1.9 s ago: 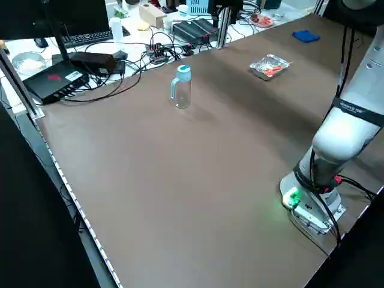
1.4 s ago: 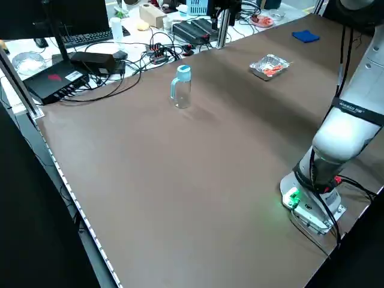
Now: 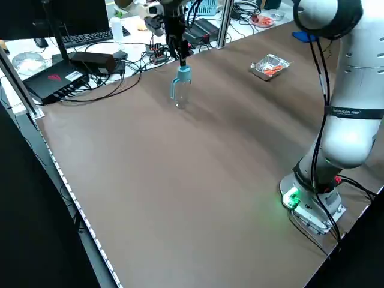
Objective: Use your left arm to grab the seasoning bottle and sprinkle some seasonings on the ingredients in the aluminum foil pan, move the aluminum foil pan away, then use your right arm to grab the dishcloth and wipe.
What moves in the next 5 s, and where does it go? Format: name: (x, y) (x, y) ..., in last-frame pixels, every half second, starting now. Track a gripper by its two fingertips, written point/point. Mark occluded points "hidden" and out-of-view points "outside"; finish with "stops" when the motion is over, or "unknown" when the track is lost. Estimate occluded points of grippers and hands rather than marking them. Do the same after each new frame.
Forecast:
left gripper: (173, 58)/(183, 66) (170, 65)/(182, 74) (167, 73)/(180, 81) (165, 79)/(179, 87) (167, 83)/(179, 90) (169, 86)/(179, 91) (168, 88)/(177, 92) (168, 90)/(176, 93) stops

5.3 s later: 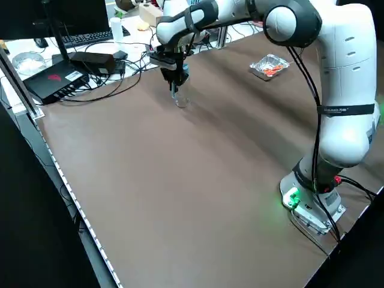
clear seasoning bottle with blue lid: (181, 85) (189, 71) (199, 58) (230, 48) (237, 47) (243, 47) (248, 47) (251, 49) (255, 50) stops
left gripper: (171, 91)/(176, 92) (179, 75)/(184, 77) (191, 61)/(195, 62) (221, 47)/(226, 49) (231, 44)/(236, 46) (239, 42)/(244, 45) (246, 41)/(251, 44) (250, 42)/(254, 45) (253, 43)/(257, 46) stops

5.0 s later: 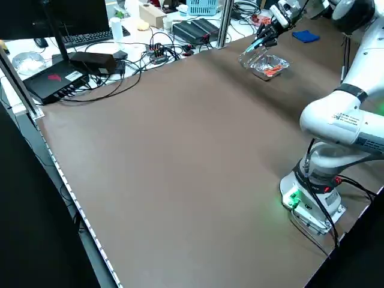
clear seasoning bottle with blue lid: (256, 52) (257, 52) (257, 53) (257, 52) (258, 50) (255, 41) (247, 24) (236, 39) (225, 55) (215, 69) (211, 79)
left gripper: (254, 44)/(257, 47) (254, 44)/(257, 47) (254, 45)/(257, 48) (254, 45)/(257, 48) (254, 43)/(258, 46) (251, 36)/(255, 39) (236, 23)/(241, 25) (225, 41)/(230, 42) (213, 58)/(218, 59) (203, 73)/(208, 74) (200, 80)/(206, 81)

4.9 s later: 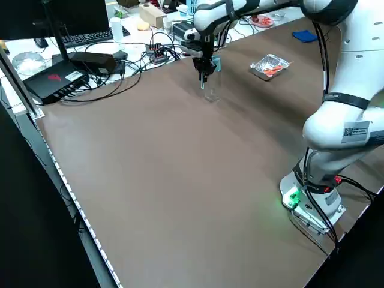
aluminum foil pan with food: (269, 67) (269, 67) (269, 67) (269, 67) (269, 67) (269, 67) (269, 67) (269, 68) (269, 68) (274, 70) (280, 73)
left gripper: (200, 81)/(205, 82) (200, 73)/(209, 76) (200, 65)/(212, 70) (206, 56)/(220, 63) (232, 44)/(245, 50) (247, 55)/(256, 62) (254, 62)/(260, 69) (259, 68)/(263, 73) (264, 74)/(266, 78) (271, 76)/(272, 80) (277, 78)/(278, 81)

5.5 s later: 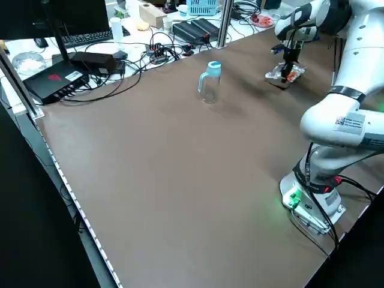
aluminum foil pan with food: (286, 76) (293, 80) (301, 85) (308, 89) stops
blue dishcloth: (306, 37) hidden hidden hidden (308, 37) (298, 43) (290, 53) (285, 64) (282, 73) (279, 74) (275, 73)
left gripper: (283, 79)/(284, 83) (288, 83)/(291, 85) (294, 88)/(298, 88) (298, 91)/(303, 89) (272, 72)/(277, 68) (241, 60)/(249, 58) (225, 46)/(237, 43) (218, 30)/(234, 25) (220, 23)/(237, 18) stops
right gripper: (302, 34)/(311, 38) (303, 35)/(310, 38) (304, 35)/(309, 37) (305, 35)/(308, 37) (307, 29)/(310, 30) (299, 33)/(302, 34) (291, 44)/(294, 45) (285, 57)/(288, 58) (279, 70)/(282, 71) (275, 71)/(278, 72) (271, 70)/(274, 71)

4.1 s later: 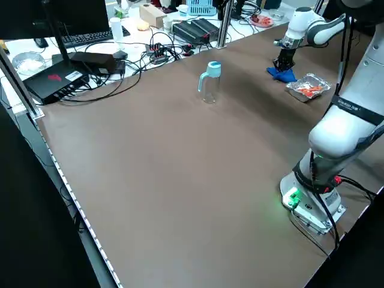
blue dishcloth: (282, 74) (278, 74) (275, 73) (275, 75) (275, 77) (278, 71) (281, 64) (294, 46) (306, 31) (312, 23) (309, 32)
right gripper: (278, 72)/(281, 73) (274, 71)/(277, 72) (271, 70)/(274, 72) (271, 72)/(274, 73) (271, 74)/(274, 75) (274, 67)/(277, 68) (277, 59)/(280, 61) (293, 38)/(296, 39) (306, 21)/(309, 22) (313, 15)/(316, 17) (308, 27)/(311, 28)

